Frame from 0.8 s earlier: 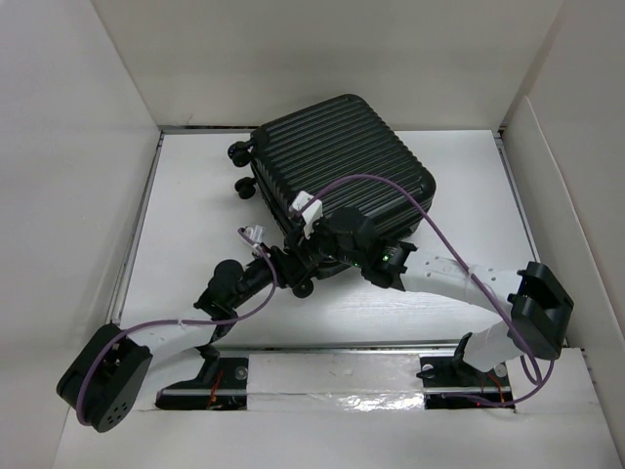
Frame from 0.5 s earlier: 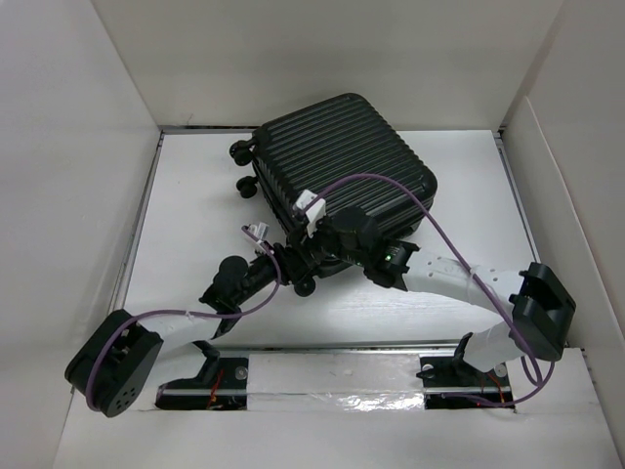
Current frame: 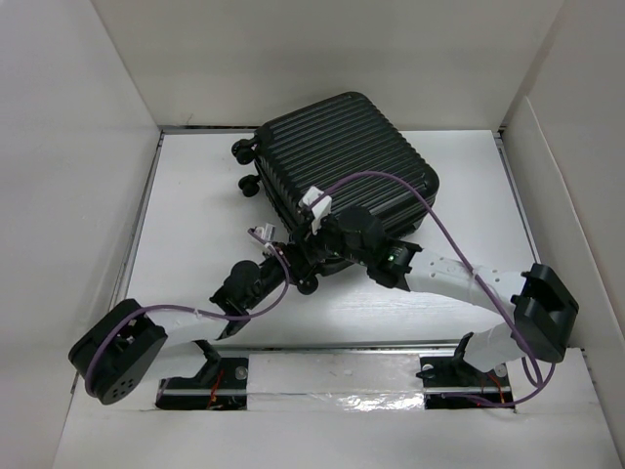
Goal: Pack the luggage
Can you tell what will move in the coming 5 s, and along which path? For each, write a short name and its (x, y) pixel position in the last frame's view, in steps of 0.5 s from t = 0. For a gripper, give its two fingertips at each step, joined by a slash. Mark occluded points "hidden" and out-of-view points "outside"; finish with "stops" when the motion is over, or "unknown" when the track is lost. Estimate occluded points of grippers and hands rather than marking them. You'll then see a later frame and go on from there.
robot's left gripper: (318, 254)/(320, 254) (324, 267)/(331, 270) (309, 263)/(324, 264) (321, 265)/(334, 266) (323, 261)/(335, 262) (318, 261)/(335, 260) (314, 261)/(329, 260) (322, 257)/(335, 255) (327, 255)/(331, 254) (277, 253)/(280, 252) (320, 282)/(326, 284)
robot's right gripper: (285, 244)/(297, 227) (284, 244)/(297, 227) (286, 242)/(299, 227) (289, 241)/(302, 226) (285, 242)/(297, 227) (285, 241)/(298, 227) (286, 241)/(298, 227) (291, 239)/(304, 225) (294, 239)/(307, 225) (302, 259)/(313, 244) (299, 260)/(309, 246)

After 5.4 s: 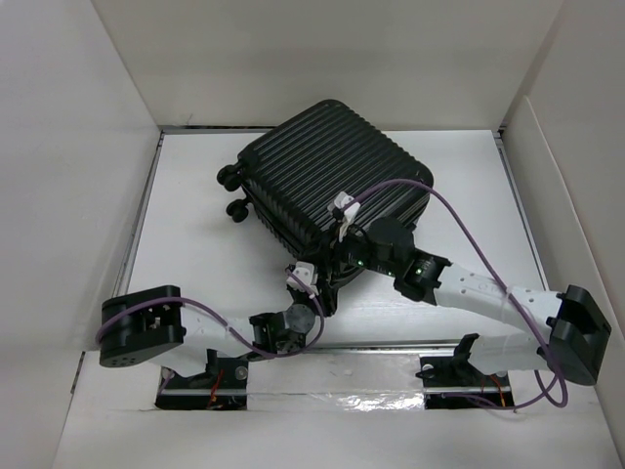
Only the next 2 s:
robot's left gripper: (323, 277)/(338, 280) (327, 271)/(331, 272) (286, 262)/(290, 261) (267, 259)/(273, 257) (233, 250)/(257, 235)
robot's right gripper: (297, 258)/(306, 245) (298, 253)/(307, 240) (302, 249)/(302, 249) (302, 250)/(302, 250) (335, 207)/(357, 193)

